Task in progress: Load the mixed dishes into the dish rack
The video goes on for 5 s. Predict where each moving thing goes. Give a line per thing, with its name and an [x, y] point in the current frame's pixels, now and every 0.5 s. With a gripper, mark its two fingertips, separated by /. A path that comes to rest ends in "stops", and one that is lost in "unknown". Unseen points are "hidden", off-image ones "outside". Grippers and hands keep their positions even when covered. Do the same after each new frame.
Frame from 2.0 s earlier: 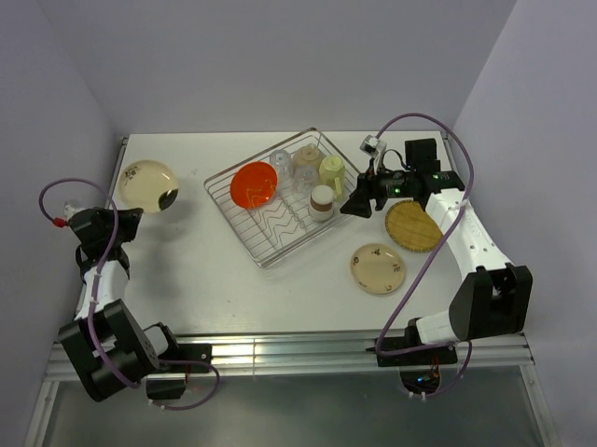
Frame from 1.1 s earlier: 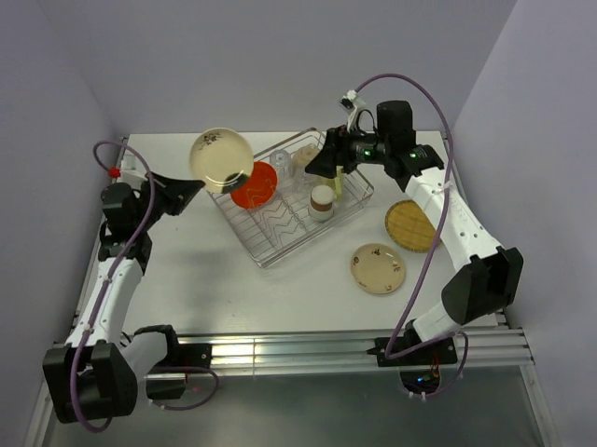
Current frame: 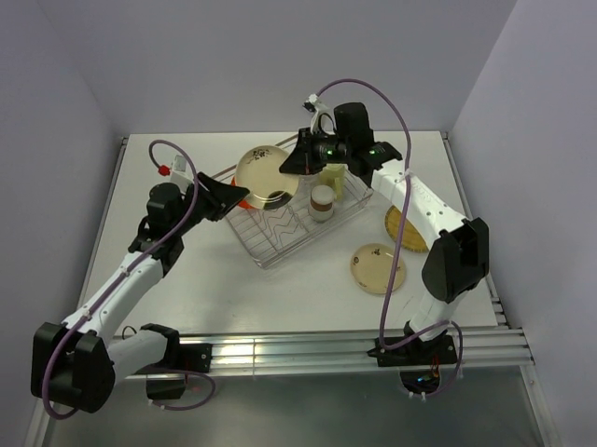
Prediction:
cream plate with dark patch: [267, 177] [263, 167] [269, 172] [266, 182] [263, 186] [261, 192] stops
robot's left gripper: [242, 195]/[246, 189] [205, 204]/[223, 194] [186, 225]/[206, 214] [185, 232]/[205, 221] [185, 233]/[206, 221] [185, 232]/[206, 221] [184, 231]/[209, 220] [229, 233]/[245, 228] [262, 245]/[278, 243] [265, 243]/[281, 242] [267, 240]/[284, 239]
robot's right gripper: [280, 169]/[281, 169] [277, 145]/[277, 144] [268, 167]/[267, 165] [260, 175]/[259, 173] [259, 179]/[258, 177] [261, 186]/[255, 175] [260, 169]/[259, 152] [369, 229]/[378, 226] [402, 257]/[412, 255] [399, 267]/[408, 266] [395, 267]/[395, 267]

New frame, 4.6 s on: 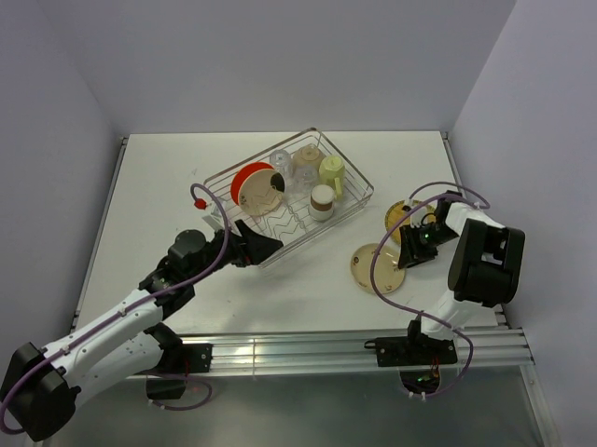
beige plate with small floral motifs: [378, 268] [375, 261] [372, 252] [367, 242] [360, 230] [319, 205] [280, 184] [262, 184] [265, 189] [266, 199] [267, 199]
robot's left gripper: [265, 243]/[281, 242] [269, 240]/[285, 239] [286, 243]/[303, 243] [320, 237]/[338, 237] [341, 237]/[343, 237] [320, 231]/[321, 231] [259, 186]/[260, 187] [242, 177]/[244, 178] [245, 184]/[246, 185] [246, 193]/[251, 197] [240, 187]/[256, 195]
robot's right gripper: [399, 267]/[407, 266] [392, 269]/[392, 269] [393, 250]/[393, 250] [391, 229]/[391, 229] [385, 224]/[385, 224] [377, 229]/[386, 224] [376, 232]/[388, 223] [376, 233]/[388, 223] [376, 233]/[388, 222] [382, 229]/[400, 218] [402, 212]/[427, 215]

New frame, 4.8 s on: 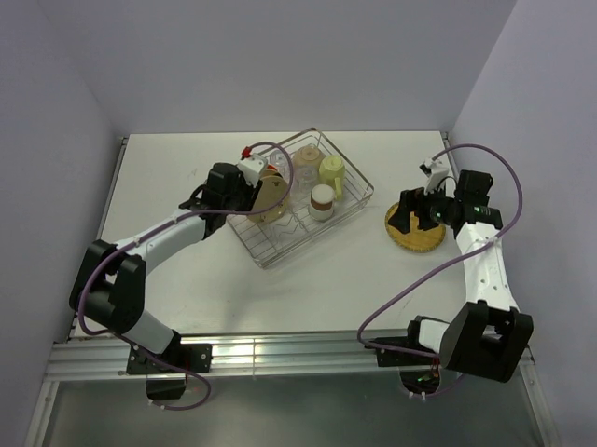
yellow woven bamboo plate: [414, 225] [414, 225] [414, 225] [410, 222] [411, 219] [416, 205] [410, 184] [377, 185] [348, 186] [329, 185] [290, 181]
robot's left gripper: [244, 192]/[254, 198] [224, 168]/[256, 181] [218, 186]/[248, 192] [216, 199]/[242, 200] [218, 202]/[242, 201] [233, 202]/[254, 200] [255, 204]/[273, 205] [307, 186]/[321, 188] [325, 192]/[326, 192] [315, 196]/[315, 196] [266, 183]/[267, 184]
robot's right gripper: [390, 221]/[414, 214] [420, 218]/[440, 230] [433, 235]/[448, 252] [426, 236]/[433, 247] [427, 229]/[427, 229] [440, 215]/[440, 215] [441, 187]/[441, 187] [389, 188]/[390, 188] [376, 194]/[376, 194] [367, 199]/[378, 196] [364, 208]/[377, 202]

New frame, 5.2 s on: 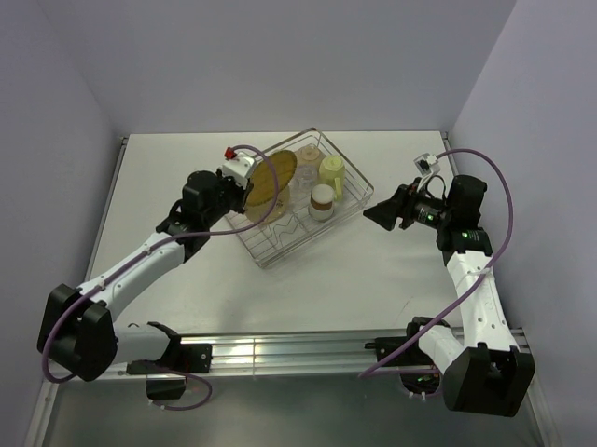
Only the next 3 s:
yellow woven bamboo plate: [270, 178] [269, 183] [271, 191] [273, 200] stops
robot's left gripper: [250, 183]/[252, 184] [251, 187]/[252, 188] [251, 192]/[253, 193] [250, 195]/[258, 201] [230, 175]/[259, 193] [205, 198]/[236, 205] [190, 212]/[221, 214]
robot's right gripper: [364, 211]/[377, 205] [364, 211]/[377, 205] [364, 212]/[377, 205] [364, 211]/[377, 205] [369, 210]/[391, 200] [396, 194]/[428, 190] [410, 188]/[444, 190]

